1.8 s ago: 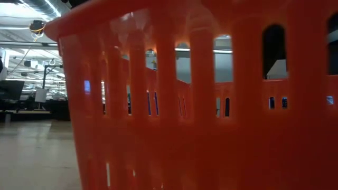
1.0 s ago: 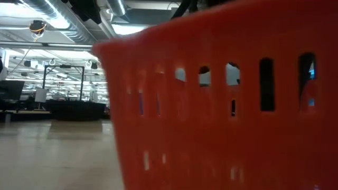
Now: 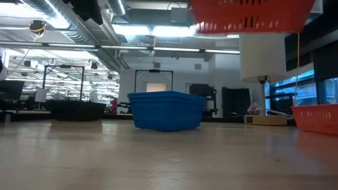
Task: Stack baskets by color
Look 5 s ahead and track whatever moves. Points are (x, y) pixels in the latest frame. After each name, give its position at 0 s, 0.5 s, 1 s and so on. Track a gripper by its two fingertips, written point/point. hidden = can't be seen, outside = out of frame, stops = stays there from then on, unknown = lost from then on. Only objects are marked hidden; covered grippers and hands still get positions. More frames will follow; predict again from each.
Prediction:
red slotted plastic basket: (251, 12) (301, 50) (311, 73) (315, 86) (313, 84) (317, 87) (318, 94) (316, 103) (313, 105) (311, 105) (308, 112)
red slotted plastic basket: (320, 119) (320, 119) (320, 119) (319, 119) (319, 119) (319, 119) (317, 119) (314, 118) (311, 118) (308, 119) (308, 119)
left gripper: (86, 21)/(101, 24) (86, 20)/(107, 25) (88, 19)/(112, 23) (89, 18)/(115, 22) stops
right gripper: (259, 0)/(265, 0) (307, 45)/(314, 45) (325, 67)/(329, 66) (334, 80)/(337, 79) (332, 78)/(337, 77) (335, 79)/(337, 78) (337, 83)/(337, 82) (337, 89)/(337, 88) (333, 90)/(336, 89) (327, 90)/(334, 89) (305, 72)/(316, 69)

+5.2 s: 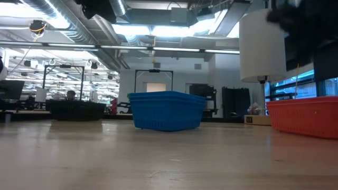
left gripper: (89, 18)/(115, 23) (75, 11)/(99, 16) (48, 0)/(68, 6) (33, 1)/(52, 7) (27, 3)/(46, 16) (60, 37)/(82, 17) (64, 62)/(91, 49) stops
right gripper: (296, 65)/(309, 61) (261, 17)/(302, 9) outside (305, 0)/(314, 5) (304, 0)/(315, 6) (304, 0)/(322, 6) (288, 16)/(304, 34) (283, 25)/(295, 44) (278, 35)/(287, 53) stops

